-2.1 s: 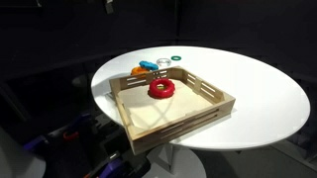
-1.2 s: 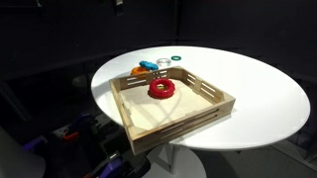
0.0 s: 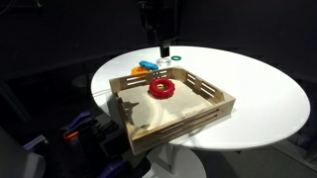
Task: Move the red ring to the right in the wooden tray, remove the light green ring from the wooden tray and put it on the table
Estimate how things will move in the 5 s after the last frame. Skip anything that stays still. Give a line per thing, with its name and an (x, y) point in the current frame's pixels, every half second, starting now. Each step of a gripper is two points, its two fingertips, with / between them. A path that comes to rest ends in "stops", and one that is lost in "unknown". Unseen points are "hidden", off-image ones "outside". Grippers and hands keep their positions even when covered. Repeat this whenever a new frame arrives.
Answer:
red ring: (161, 88) (161, 88) (161, 88) (161, 88) (161, 88) (162, 88) (164, 91) (170, 91) (178, 93) (182, 101) (182, 101)
gripper: (164, 57)/(152, 47) (163, 68)/(152, 57) (163, 71)/(153, 59) (167, 83)/(159, 71) (170, 95)/(162, 82) (171, 101)/(163, 89) (169, 102)/(166, 97) (174, 101)/(171, 96) (186, 106)/(182, 101) (192, 112)/(183, 96) (184, 102)/(175, 87)

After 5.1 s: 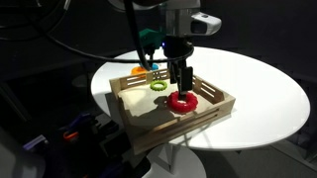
light green ring: (158, 86) (158, 86) (158, 86) (158, 86) (158, 86) (159, 87) (162, 86) (165, 78) (168, 69) (166, 62) (158, 58)
gripper: (182, 100)/(174, 85) (169, 93)/(162, 80) (165, 93)/(158, 81) (164, 96)/(157, 84) (164, 97)/(157, 86) (166, 95)/(161, 88) (166, 92)/(165, 90) (168, 87)/(167, 85) (168, 76)/(167, 74) (169, 64)/(168, 62) (160, 60)/(159, 59)

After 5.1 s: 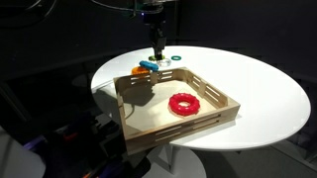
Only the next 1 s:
gripper: (160, 61)/(158, 59) (158, 61)/(152, 56) (163, 62)/(156, 55)

